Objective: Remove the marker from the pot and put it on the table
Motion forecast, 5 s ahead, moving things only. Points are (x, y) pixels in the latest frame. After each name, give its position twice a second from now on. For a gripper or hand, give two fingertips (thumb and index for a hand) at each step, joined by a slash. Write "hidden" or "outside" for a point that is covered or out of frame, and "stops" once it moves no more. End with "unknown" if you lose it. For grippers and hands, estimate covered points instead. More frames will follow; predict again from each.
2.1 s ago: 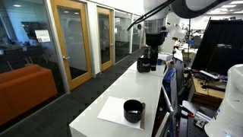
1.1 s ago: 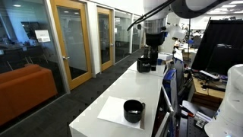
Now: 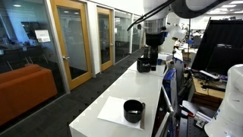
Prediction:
gripper: (153, 60)/(153, 69) (153, 62)/(153, 72) (150, 72)/(148, 82) (147, 79)/(145, 89) (144, 82)/(142, 91) (142, 88)/(139, 97) (141, 92)/(138, 101) (142, 95)/(140, 104) (138, 96)/(136, 104) (133, 97)/(131, 105) (133, 103)/(131, 112)

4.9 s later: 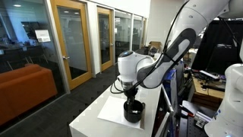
black and white marker: (134, 112) (134, 112) (134, 112) (134, 112) (135, 112) (136, 111) (135, 111) (135, 111) (135, 108) (132, 100) (131, 92)
dark tumbler with straw: hidden hidden hidden hidden hidden (47, 94) (93, 73) (115, 58) (126, 50) hidden hidden
hand on the right: outside outside outside outside outside (45, 91)/(52, 90) (92, 71)/(97, 70) (114, 57)/(117, 57) (126, 49)/(128, 49) outside outside
gripper: (133, 102)/(131, 112) (134, 102)/(132, 111) (136, 103)/(134, 112) (138, 105)/(136, 114) (140, 106)/(138, 115) (141, 106)/(139, 115) (141, 108)/(140, 114) (141, 110)/(140, 112) (140, 109)/(140, 111) (137, 98)/(137, 101) (135, 90)/(134, 92)

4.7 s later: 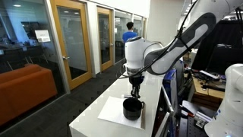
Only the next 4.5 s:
black and white marker: (131, 96) (132, 89) (132, 82) (133, 77) (136, 83) (136, 89) (136, 93) (135, 94) stops
gripper: (137, 96)/(136, 98) (134, 86)/(133, 88) (135, 78)/(134, 79) (137, 77)/(136, 78) (140, 82)/(139, 84) (141, 90)/(140, 91) (140, 93)/(139, 95) (140, 94)/(138, 97) (139, 90)/(135, 97) (134, 82)/(129, 88)

